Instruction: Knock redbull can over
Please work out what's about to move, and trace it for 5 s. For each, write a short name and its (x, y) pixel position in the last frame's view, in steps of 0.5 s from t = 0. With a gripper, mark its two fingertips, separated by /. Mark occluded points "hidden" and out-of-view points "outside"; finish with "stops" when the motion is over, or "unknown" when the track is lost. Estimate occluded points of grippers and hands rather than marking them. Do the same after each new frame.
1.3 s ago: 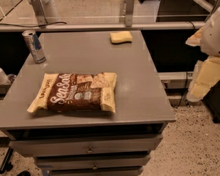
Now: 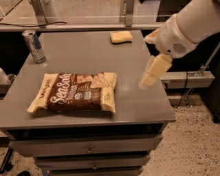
silver and blue Red Bull can: (34, 47) (34, 47) (34, 47) (34, 47) (34, 47) (34, 47) (34, 47) (34, 47) (34, 47) (39, 45) (45, 45)
robot gripper: (142, 86)/(145, 40) (126, 79)/(131, 36) (109, 72)/(117, 32) (93, 66)/(103, 30) (77, 62)/(89, 29) (61, 58)/(75, 29) (44, 55)/(62, 29) (34, 53)/(53, 29) (26, 51)/(44, 32) (32, 48)/(41, 37) (39, 47)/(45, 40)

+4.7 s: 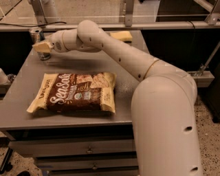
silver and blue Red Bull can: (40, 44) (48, 42) (60, 33) (70, 38) (81, 42) (87, 57) (91, 62) (91, 66) (90, 69) stops
robot gripper: (34, 47)/(41, 39) (43, 45)/(49, 37) (56, 39)/(60, 30) (68, 44)/(71, 34) (80, 49)/(81, 39) (88, 64)/(87, 51) (93, 70)/(91, 57) (92, 71)/(89, 60) (95, 76)/(85, 49) (99, 74)/(90, 45) (102, 71)/(95, 42)

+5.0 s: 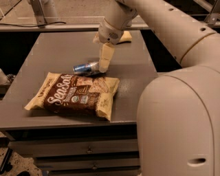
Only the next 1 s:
robot gripper: (102, 71)/(95, 42) (119, 63)/(117, 28) (135, 56)/(140, 14)

